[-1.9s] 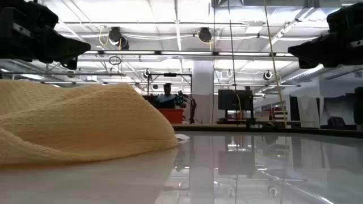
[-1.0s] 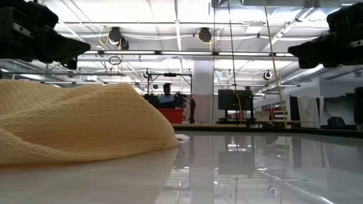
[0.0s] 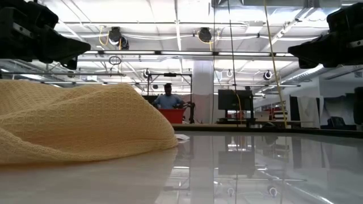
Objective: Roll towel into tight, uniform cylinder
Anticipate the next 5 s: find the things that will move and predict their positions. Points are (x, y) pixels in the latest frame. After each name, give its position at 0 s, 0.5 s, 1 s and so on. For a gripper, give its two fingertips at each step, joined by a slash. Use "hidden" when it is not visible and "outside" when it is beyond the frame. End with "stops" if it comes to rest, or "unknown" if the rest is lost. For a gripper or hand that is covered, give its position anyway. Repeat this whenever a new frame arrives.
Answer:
robot's left gripper: (88, 50)/(88, 50) (88, 50)/(88, 50) (88, 50)/(88, 50) (88, 50)/(88, 50) (88, 50)/(88, 50) (88, 50)/(88, 50) (89, 48)/(89, 48) (90, 48)/(90, 48) outside (90, 11)/(90, 11) (98, 52)/(98, 52)
robot's right gripper: (288, 51)/(288, 51) (288, 51)/(288, 51) (288, 51)/(288, 51) (288, 51)/(288, 51) (288, 51)/(288, 51) (291, 33)/(291, 33) outside outside (236, 25)/(236, 25) (232, 65)/(232, 65) (201, 84)/(202, 87)

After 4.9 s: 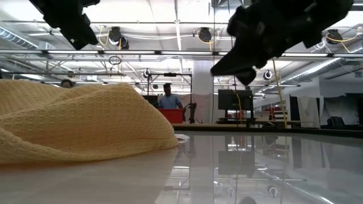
yellow waffle-weave towel: (82, 122) (81, 122) (81, 122) (81, 121) (82, 121) (83, 120) (85, 117) (89, 99) (93, 96) (100, 97) (108, 96)
robot's left gripper: (96, 45)/(96, 45) (101, 66)/(101, 65) (101, 66)/(101, 66) (103, 66)/(103, 66) (105, 64)/(105, 64) (107, 64)/(107, 64) (127, 49)/(126, 48) (148, 22)/(149, 17) (171, 27)/(175, 22) (188, 41)/(187, 36) (189, 24)/(189, 24)
robot's right gripper: (210, 74)/(210, 76) (152, 119)/(156, 122) (147, 140)/(150, 140) (156, 120)/(156, 120) (150, 125)/(155, 124) (155, 141)/(157, 140) (171, 76)/(171, 76) (189, 4)/(189, 4) outside outside (200, 1)/(200, 1)

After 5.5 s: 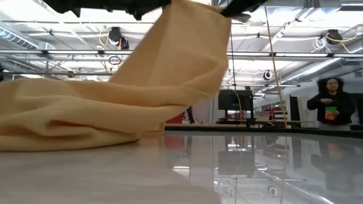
yellow waffle-weave towel: (116, 96) (120, 106) (126, 102) (131, 102) (135, 104) (140, 106) (142, 107) (145, 108) stops
robot's left gripper: outside (167, 15)/(163, 5) (162, 68)/(165, 71) (140, 130)/(142, 132) (137, 135)/(137, 135) (141, 72)/(141, 72) (96, 47)/(95, 46) (93, 87)/(89, 82) (84, 46)/(67, 27) (111, 97)/(112, 93) (106, 119)/(107, 110)
robot's right gripper: (223, 19)/(223, 19) (235, 32)/(235, 32) outside outside (246, 2)/(246, 3) (242, 17)/(242, 17) (265, 39)/(265, 39) (272, 38)/(272, 38) (274, 37)/(274, 37) (271, 34)/(271, 34) (271, 34)/(271, 34)

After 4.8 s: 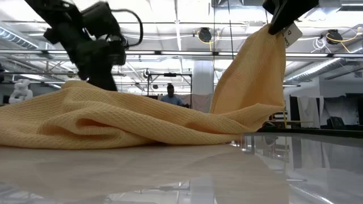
yellow waffle-weave towel: (146, 109) (147, 109) (155, 104) (166, 104) (173, 107) stops
robot's left gripper: (114, 108)/(115, 100) (106, 126)/(103, 118) (127, 83)/(127, 82) (126, 75)/(125, 71) (130, 99)/(132, 97) (131, 122)/(131, 122) (135, 105)/(136, 105) (130, 121)/(132, 121) stops
robot's right gripper: (271, 34)/(271, 34) (269, 33)/(269, 33) (261, 33)/(261, 33) (256, 31)/(256, 31) stops

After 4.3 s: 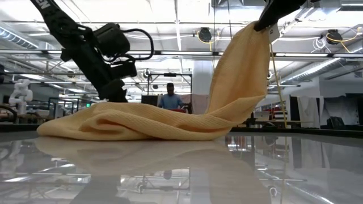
yellow waffle-weave towel: (172, 107) (173, 107) (174, 106) (173, 105) (168, 106) (164, 110) (164, 110) (164, 110) (164, 110) (164, 109) (173, 108)
robot's left gripper: (132, 117)/(132, 118) (129, 119)/(129, 120) (136, 114)/(136, 114) (134, 86)/(134, 86) (129, 75)/(129, 74) (126, 106)/(124, 107) (112, 115)/(112, 115) (111, 116)/(111, 116) (110, 127)/(110, 127) (114, 112)/(114, 112) (77, 123)/(77, 123)
robot's right gripper: (256, 31)/(256, 31) (256, 31)/(256, 31) (256, 31)/(256, 31) (257, 31)/(257, 31) (255, 37)/(255, 37) (254, 40)/(254, 40) (256, 41)/(256, 41) (255, 40)/(255, 40) (255, 40)/(255, 40) (246, 32)/(246, 32) (291, 22)/(291, 22)

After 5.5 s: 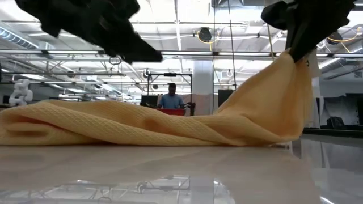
yellow waffle-weave towel: (171, 117) (162, 116) (160, 114) (159, 103) (158, 106) (149, 118) (150, 118) (152, 118) (158, 114) stops
robot's left gripper: (164, 63)/(162, 60) (223, 83)/(220, 80) (224, 100)/(222, 100) (216, 54)/(216, 54) (204, 41)/(204, 41) (204, 50)/(204, 50) (201, 51)/(201, 51) (197, 60)/(197, 60) (196, 62)/(196, 62) (196, 59)/(196, 59) (196, 59)/(196, 59)
robot's right gripper: (288, 62)/(288, 62) (267, 55)/(267, 55) (267, 50)/(267, 50) (268, 32)/(268, 32) (269, 36)/(267, 41) (256, 52)/(251, 59) (227, 52)/(212, 58) (228, 74)/(216, 77) (261, 54)/(244, 65) (260, 68)/(247, 70) (279, 87)/(260, 79)

